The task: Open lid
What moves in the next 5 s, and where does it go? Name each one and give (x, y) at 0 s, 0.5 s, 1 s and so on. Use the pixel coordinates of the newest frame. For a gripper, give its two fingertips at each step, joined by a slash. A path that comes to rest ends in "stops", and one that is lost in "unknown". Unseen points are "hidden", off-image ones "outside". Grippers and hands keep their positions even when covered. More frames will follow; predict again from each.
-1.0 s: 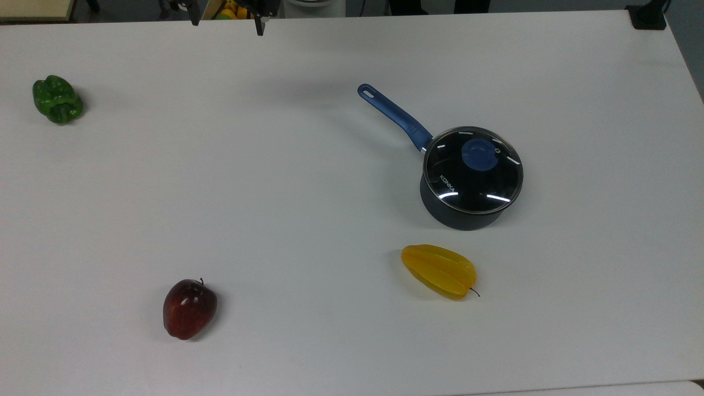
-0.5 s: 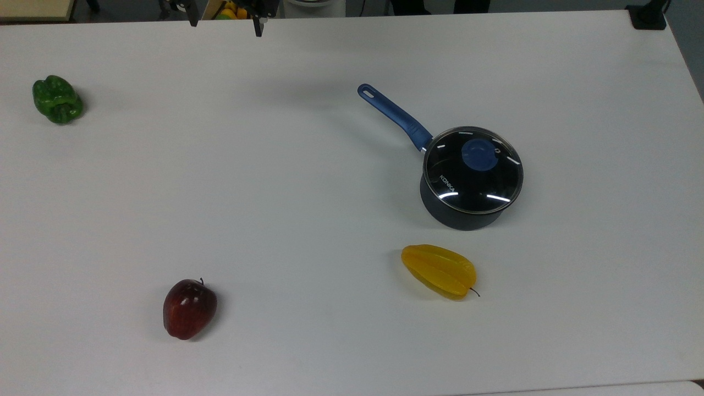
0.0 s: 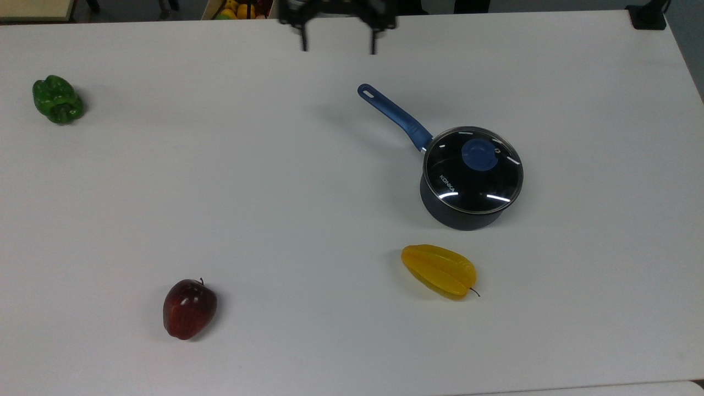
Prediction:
gripper: (307, 47)/(368, 50) (427, 99)/(485, 93) (447, 138)/(498, 131) (448, 150)/(496, 143) (447, 151)/(494, 148) (444, 151)/(496, 148) (446, 158)/(496, 155) (459, 158)/(508, 154) (460, 158)/(507, 155) (465, 161)/(499, 158) (466, 158)/(499, 155)

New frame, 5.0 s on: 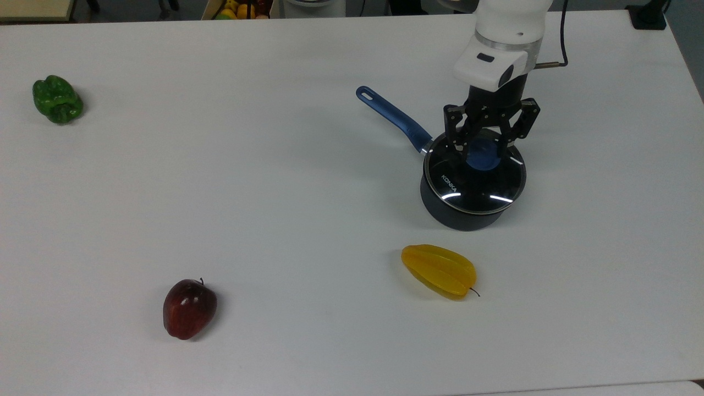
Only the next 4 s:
glass lid with blue knob: (476, 171) (436, 152) (310, 169) (249, 186) (242, 195) stops
gripper: (466, 159)/(499, 156) (424, 137)/(460, 139) (270, 150)/(303, 161) (226, 170)/(254, 182) (222, 181)/(251, 192) (204, 171)/(249, 189) (186, 119)/(238, 140) (244, 69)/(300, 82) (242, 23)/(299, 33)

